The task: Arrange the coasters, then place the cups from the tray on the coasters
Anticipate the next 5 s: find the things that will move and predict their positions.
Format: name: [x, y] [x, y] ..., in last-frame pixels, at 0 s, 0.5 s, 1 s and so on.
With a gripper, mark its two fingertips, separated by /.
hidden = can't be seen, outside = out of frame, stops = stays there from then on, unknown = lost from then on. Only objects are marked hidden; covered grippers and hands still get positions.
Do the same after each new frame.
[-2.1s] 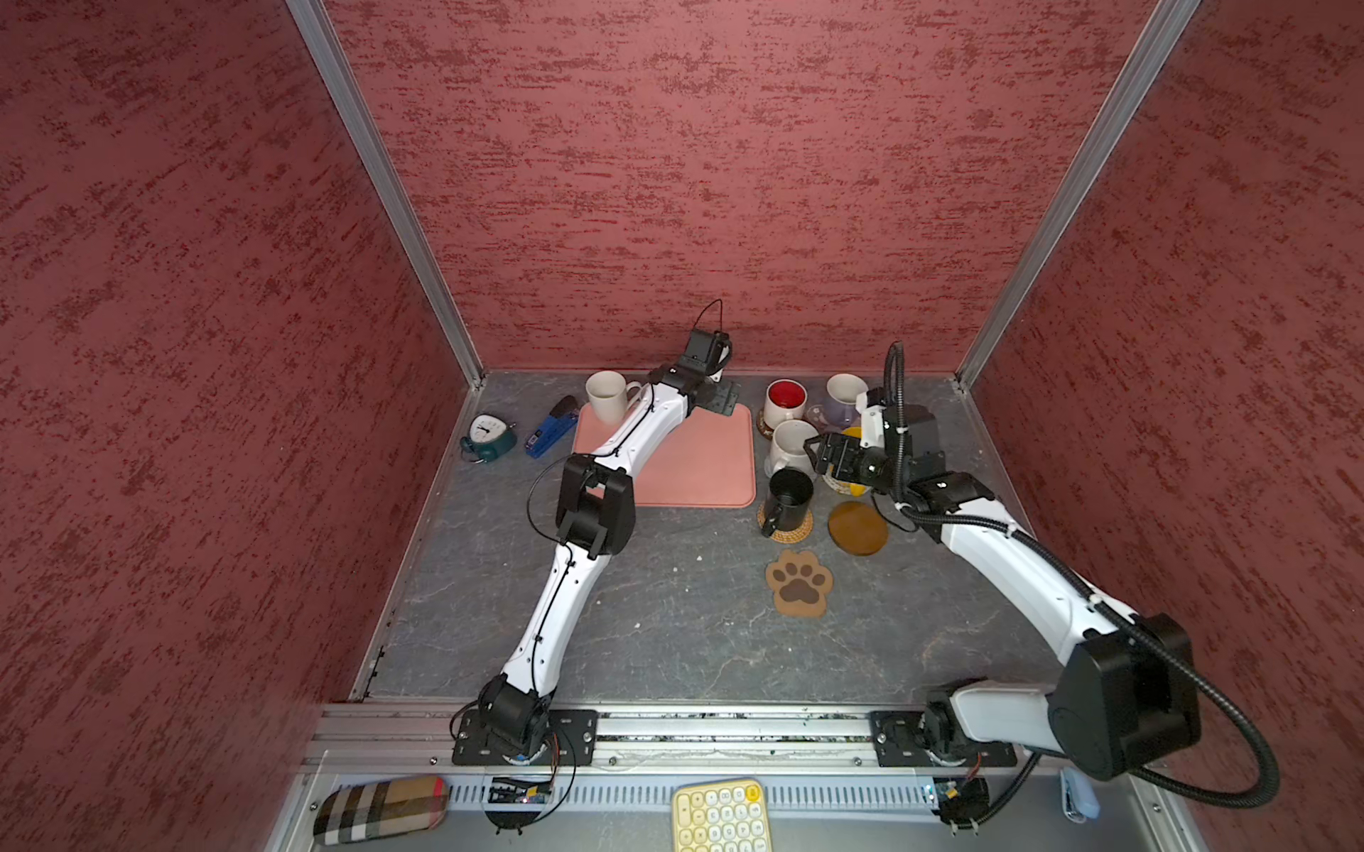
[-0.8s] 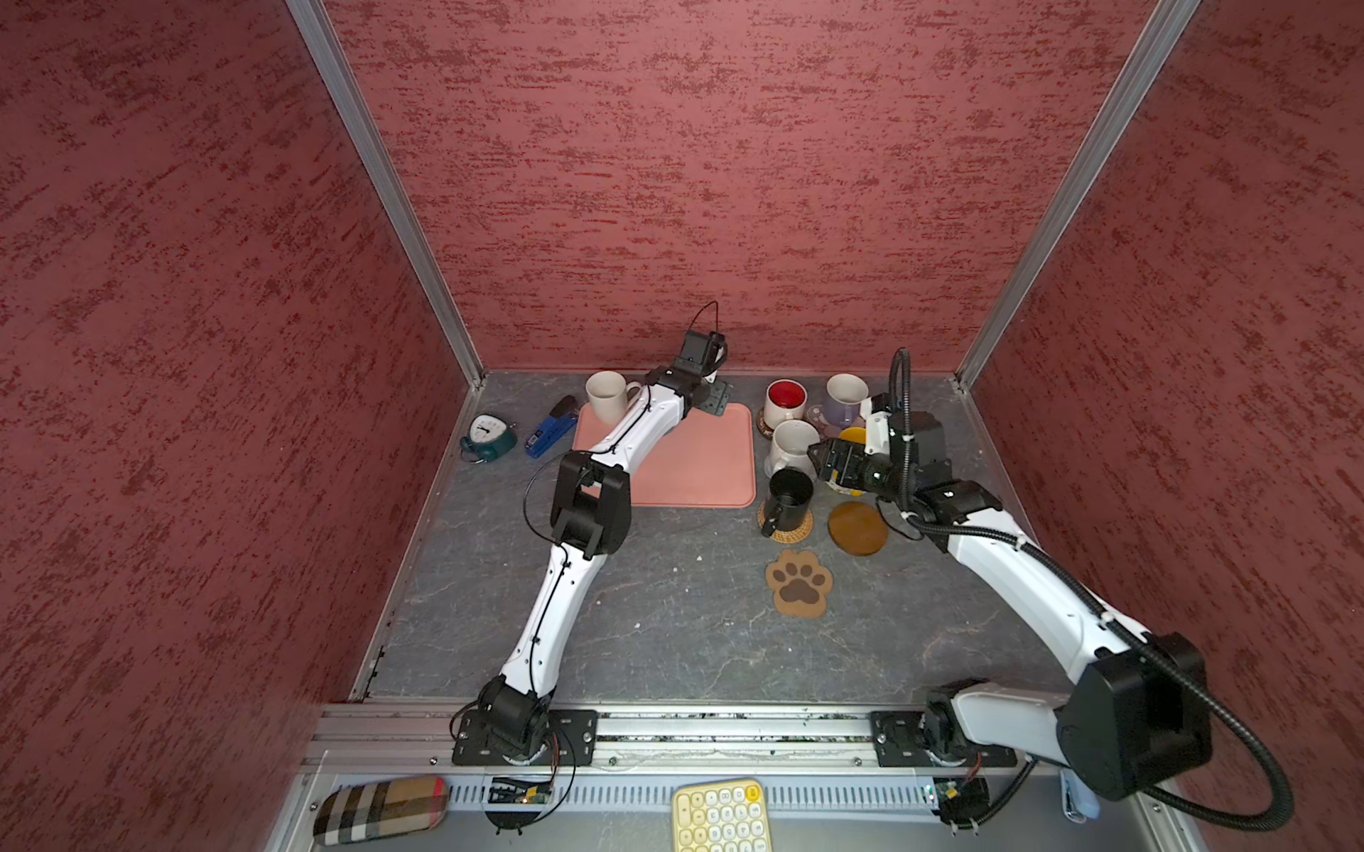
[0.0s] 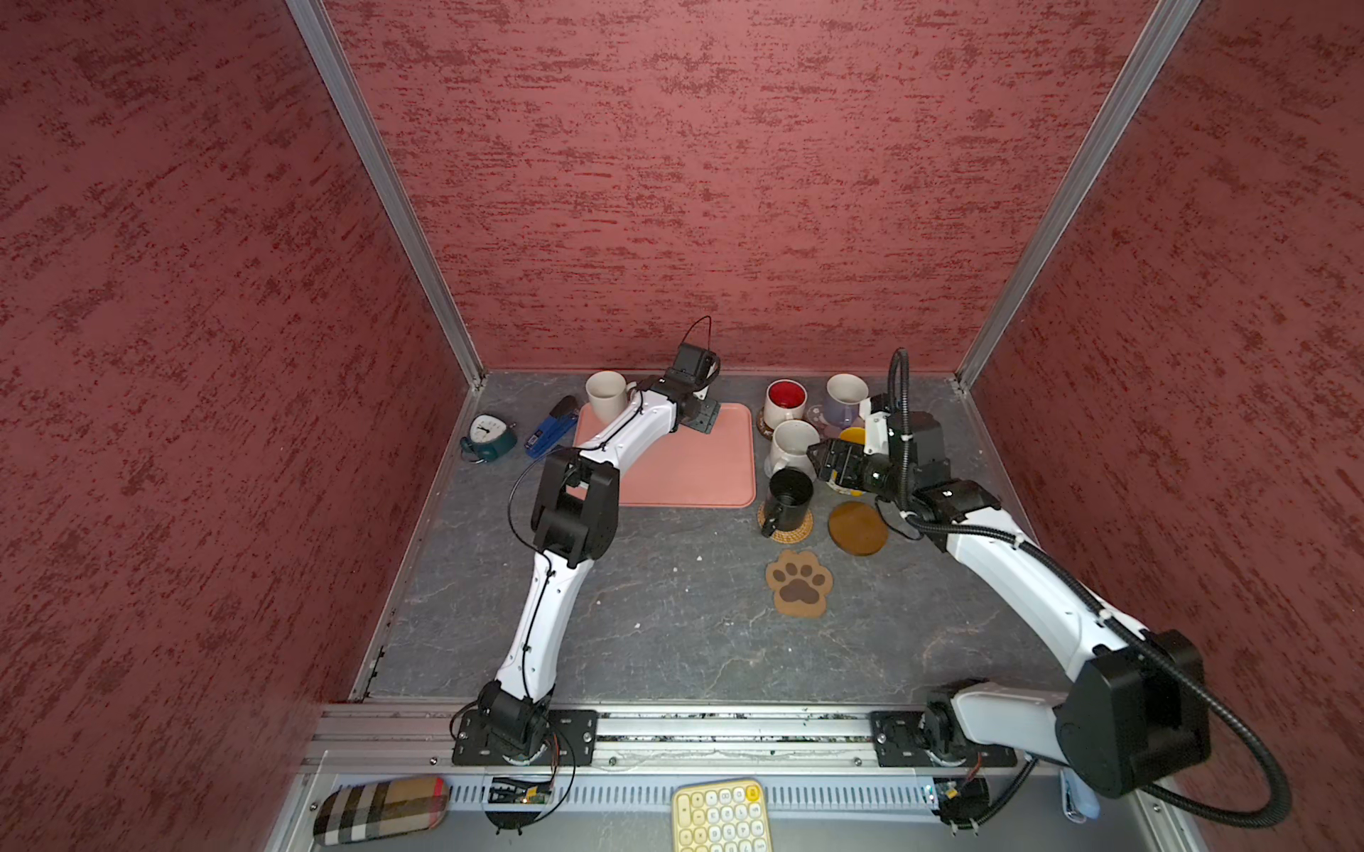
robot's left gripper: [678, 402]/[708, 415] [687, 411]/[706, 416] [679, 472]/[682, 472] [674, 498]/[678, 498] [674, 498]/[676, 498] [673, 505]/[676, 505] [660, 518]/[664, 517] [651, 511]/[654, 511] [649, 508]/[650, 507] [657, 527]/[658, 527] [630, 520]/[646, 516]

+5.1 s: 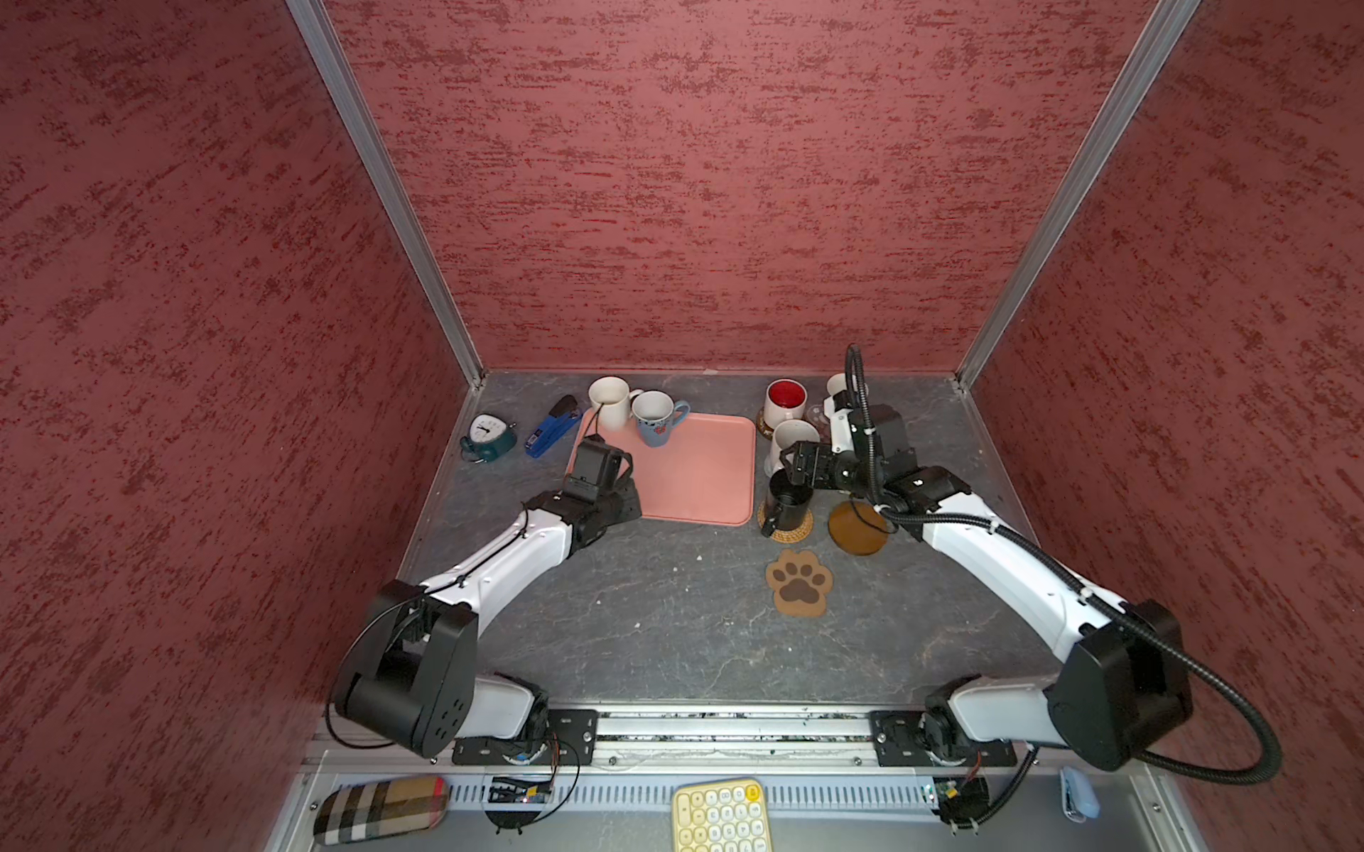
pink tray: [659, 466] [659, 466] [659, 466] [659, 465] [661, 460] [652, 470] [651, 489] [650, 509] stops
cream white mug: [612, 403] [612, 403] [612, 403] [611, 402] [604, 403] [593, 416] [593, 432] [593, 447] stops
light blue mug: [656, 417] [656, 417] [656, 417] [656, 416] [650, 413] [639, 423] [639, 442] [639, 460] stops
robot's left gripper: [615, 502]/[635, 497] [557, 455]/[575, 448] [560, 451]/[577, 447] [564, 467]/[575, 465] [568, 473]/[570, 473] [557, 488]/[558, 488] [552, 515]/[553, 515] [540, 521]/[559, 521] [499, 460]/[536, 455] [541, 442]/[595, 435] [585, 493]/[637, 491]
robot's right gripper: [781, 456]/[824, 459] [776, 463]/[819, 463] [781, 475]/[823, 473] [782, 473]/[825, 471] [786, 470]/[829, 467] [790, 476]/[833, 472] [789, 473]/[831, 469] [780, 477]/[821, 473] [725, 454]/[765, 446] [680, 431]/[718, 422] [661, 423]/[697, 414]

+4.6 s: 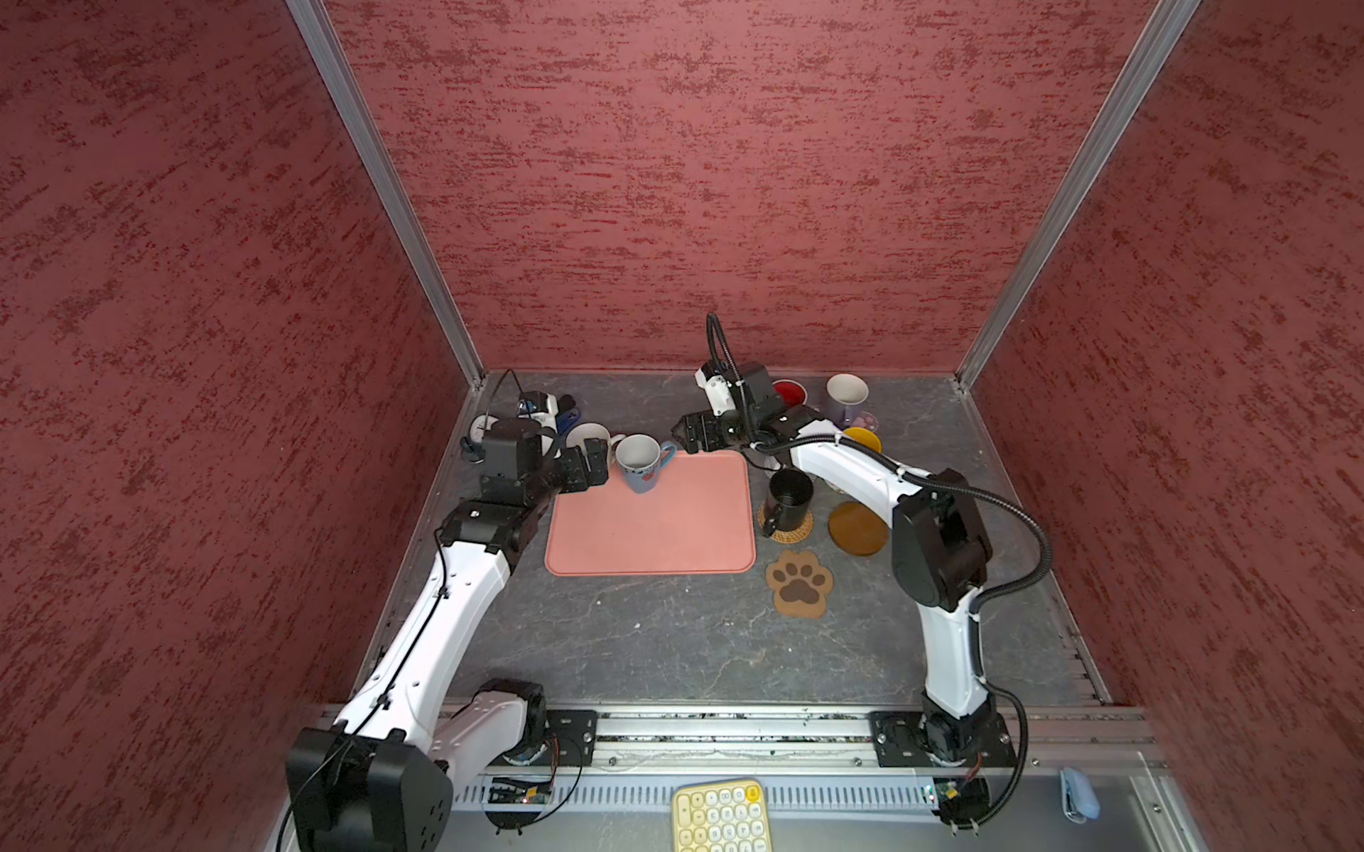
light blue mug: [639, 462] [639, 462] [639, 462] [646, 458] [646, 458] [646, 458] [646, 458] [646, 458] [646, 456] [654, 464] [688, 456]
robot's left gripper: [552, 450]/[605, 444] [589, 505]/[641, 503] [584, 511]/[637, 510] [580, 514]/[633, 513] [564, 504]/[616, 495] [545, 491]/[590, 468] [542, 501]/[588, 479] [542, 504]/[589, 483] [540, 509]/[588, 489] [543, 506]/[591, 486] [586, 489]/[635, 478]
robot's right gripper: [676, 430]/[713, 422] [660, 422]/[695, 413] [663, 428]/[698, 420] [673, 457]/[707, 447] [683, 448]/[718, 437] [672, 469]/[704, 451] [659, 480]/[686, 464] [659, 471]/[673, 463] [660, 472]/[666, 469] [670, 478]/[675, 475] [704, 477]/[710, 473]

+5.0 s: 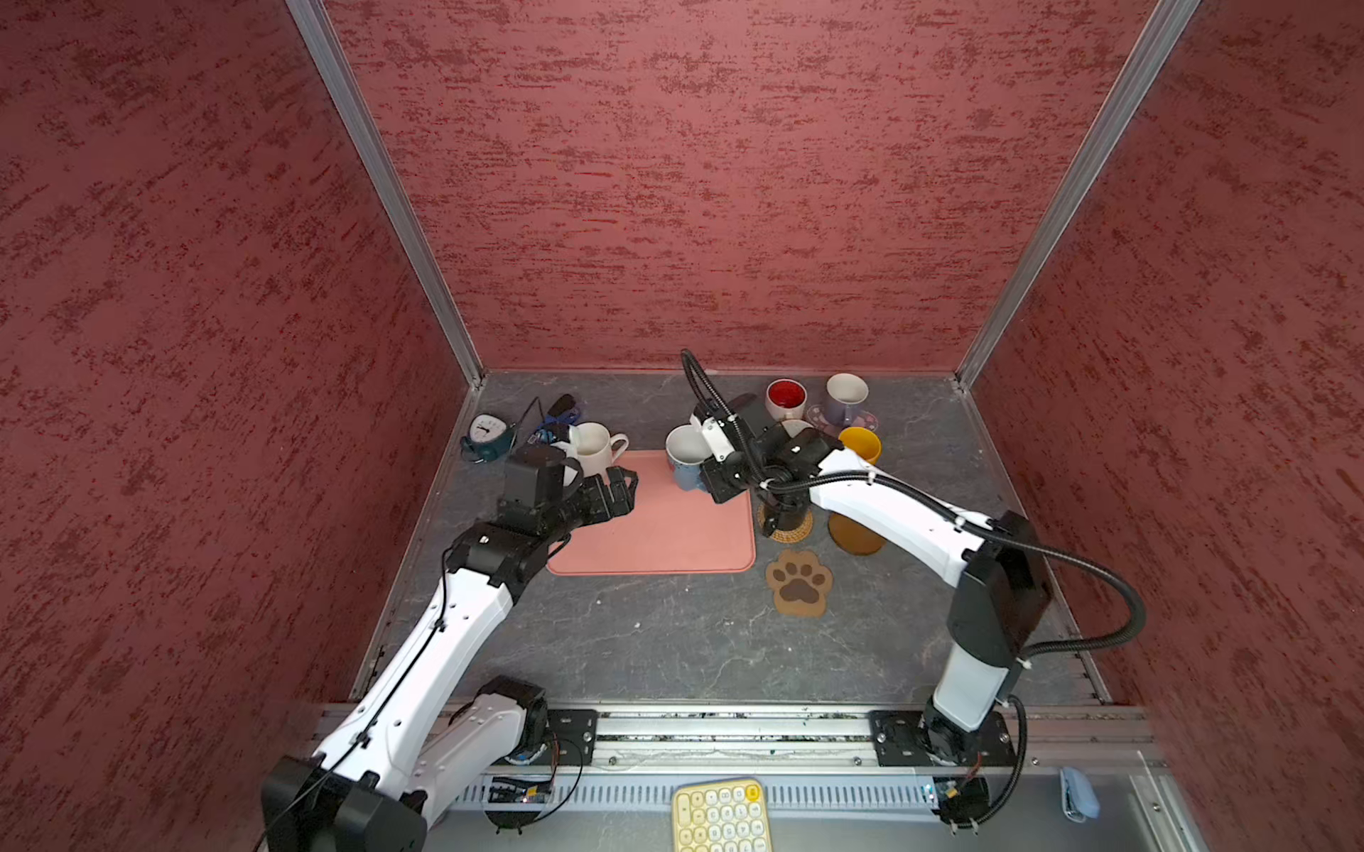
light blue mug: [688, 456] [789, 456] [864, 502] [871, 513] stops
robot's left gripper: [586, 489]/[635, 478] [634, 466]/[683, 461] [644, 470]/[693, 466] [639, 474]/[687, 469] [635, 474]/[683, 469] [634, 478]/[683, 472] [628, 479]/[677, 472] [623, 439]/[668, 430] [629, 398]/[655, 392] [622, 397]/[637, 392] [626, 436]/[639, 434]
robot's right gripper: [704, 477]/[710, 473] [797, 484]/[805, 483] [868, 533]/[876, 534] [869, 534]/[877, 535] [866, 534]/[874, 536] [862, 531]/[876, 533] [849, 525]/[886, 532] [849, 519]/[894, 529] [857, 484]/[904, 493] [841, 481]/[887, 487] [835, 479]/[879, 484]

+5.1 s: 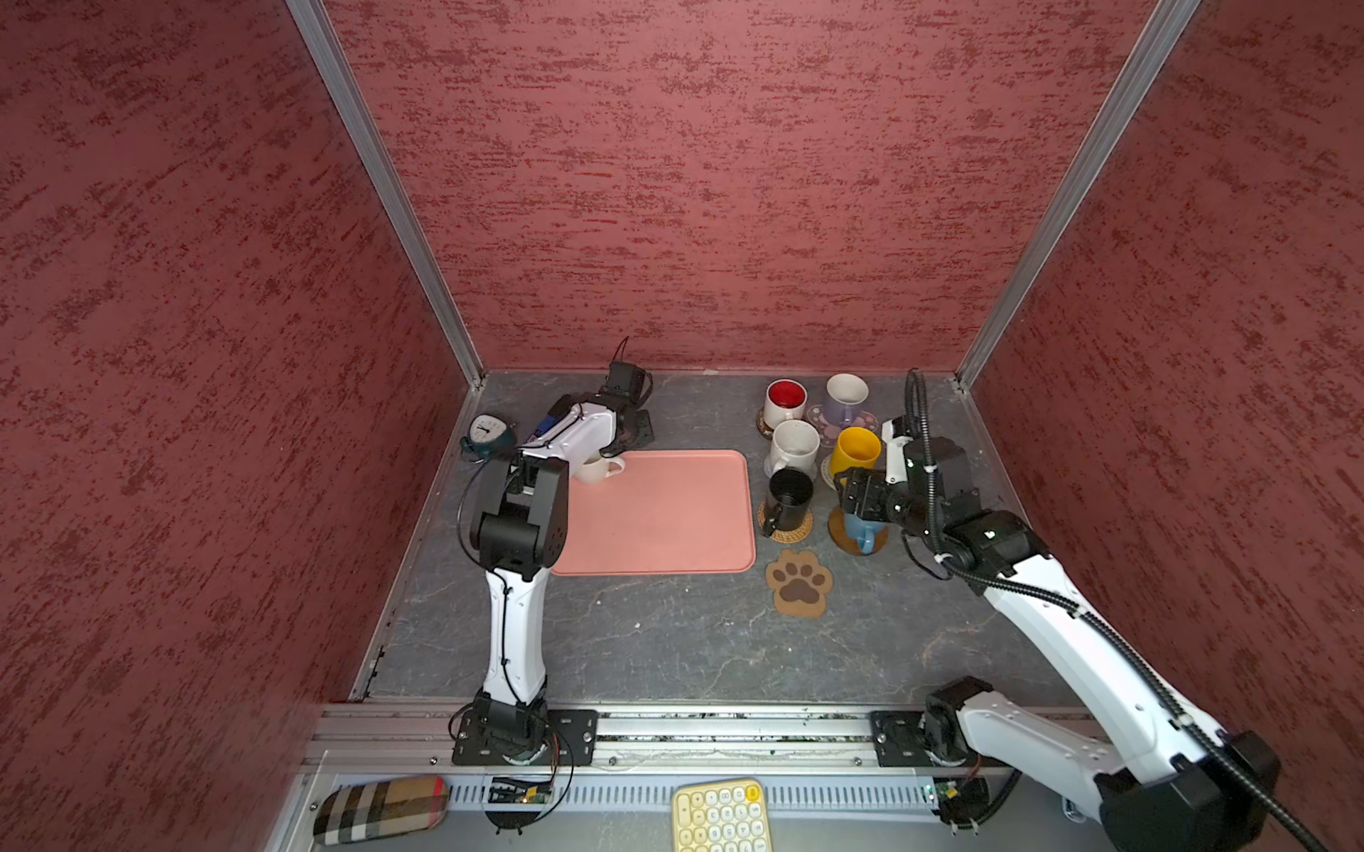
cream white mug: [593, 456] [591, 456] hidden hidden hidden hidden [641, 442] [746, 519] [795, 559] [803, 564] [806, 562]
robot's left gripper: [626, 440]/[638, 437] [625, 430]/[646, 426] [584, 461]/[616, 452] [575, 491]/[606, 481] [578, 478]/[595, 472] [587, 472]/[593, 471] [628, 456]/[635, 456] [728, 534]/[734, 538] [774, 570]/[780, 575] stops
robot's right gripper: [834, 479]/[879, 483] [830, 480]/[873, 483] [820, 480]/[863, 481] [802, 476]/[845, 476] [798, 475]/[841, 476] [796, 470]/[841, 470] [811, 436]/[859, 440] [866, 415]/[912, 432] [873, 423]/[917, 442] stops

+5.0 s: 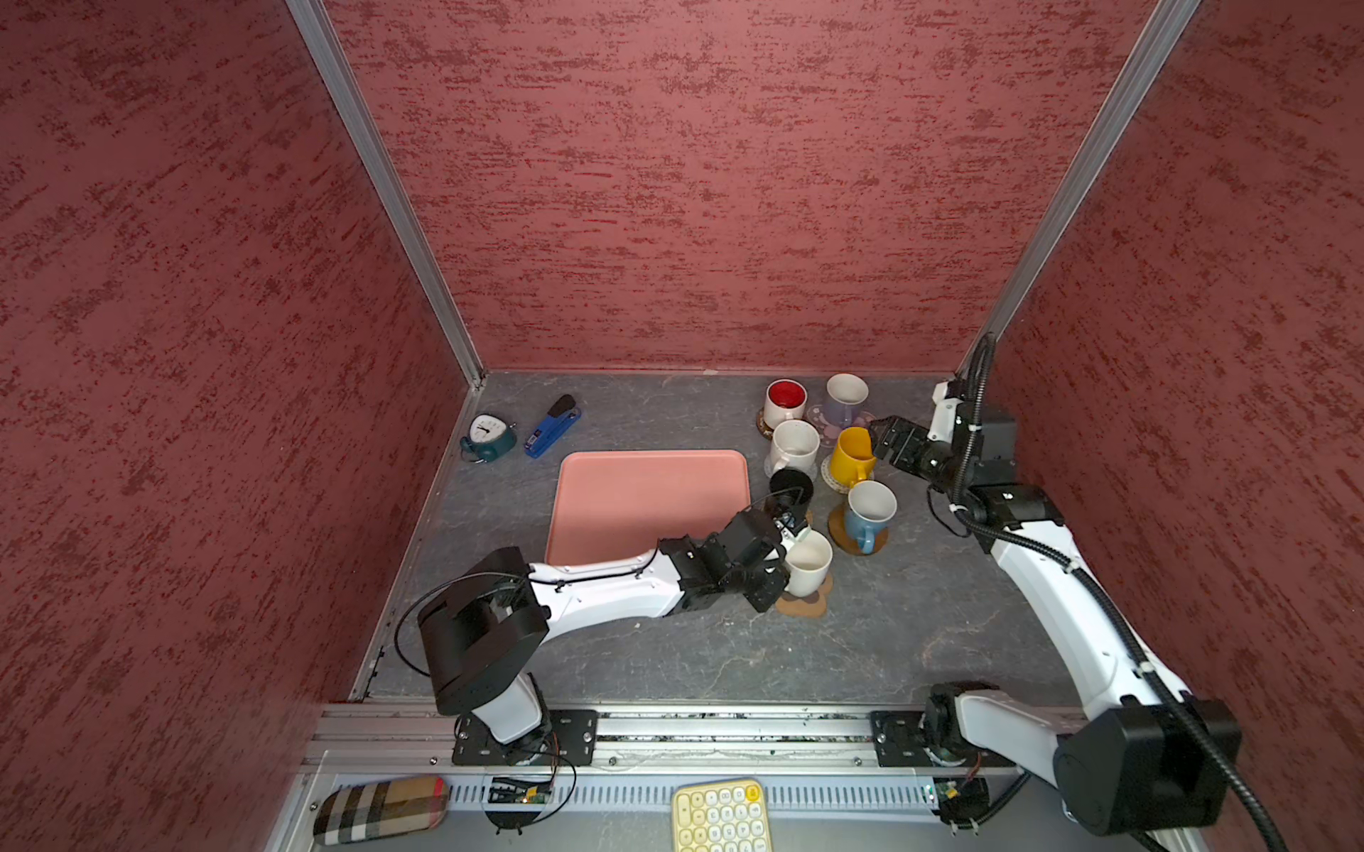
robot's left gripper: [783, 568]/[787, 574] [777, 554]/[802, 583] [719, 453]/[770, 484] [502, 472]/[555, 454] [518, 479]/[567, 469] [530, 477]/[577, 472] stops
robot's right gripper: [871, 425]/[914, 443] [871, 424]/[915, 442] [916, 414]/[966, 437] [954, 480]/[1007, 510] [945, 489]/[996, 518] [930, 479]/[981, 502] [921, 477]/[972, 495] [914, 483]/[966, 500] [908, 475]/[959, 490] stops

